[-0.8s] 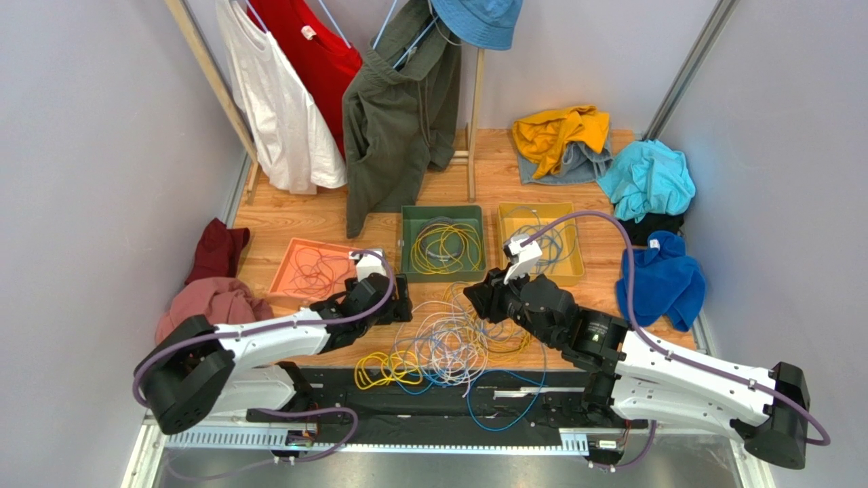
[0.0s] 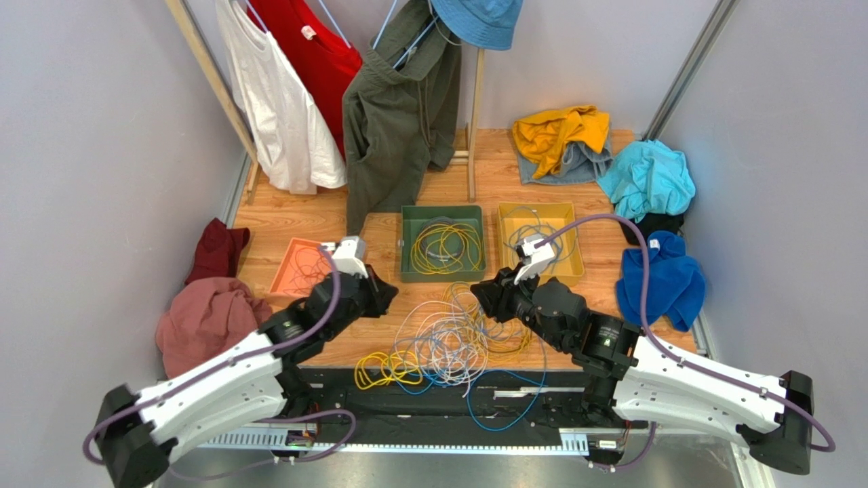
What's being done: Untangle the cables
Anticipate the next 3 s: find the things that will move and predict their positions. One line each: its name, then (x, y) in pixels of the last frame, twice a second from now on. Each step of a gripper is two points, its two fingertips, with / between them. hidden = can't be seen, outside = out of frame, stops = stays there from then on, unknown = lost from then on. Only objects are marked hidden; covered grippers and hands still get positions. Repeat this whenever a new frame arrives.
thin yellow cable: hidden (387, 226) (421, 230) (440, 245) stops
robot's left gripper: (395, 288)/(395, 288) (401, 213)/(401, 213) (447, 206)/(447, 206) (456, 207)/(456, 207) (457, 230)/(460, 230) (412, 214)/(447, 216) unknown
robot's right gripper: (473, 287)/(479, 285) (480, 288)/(487, 285) (496, 288)/(503, 285) stops

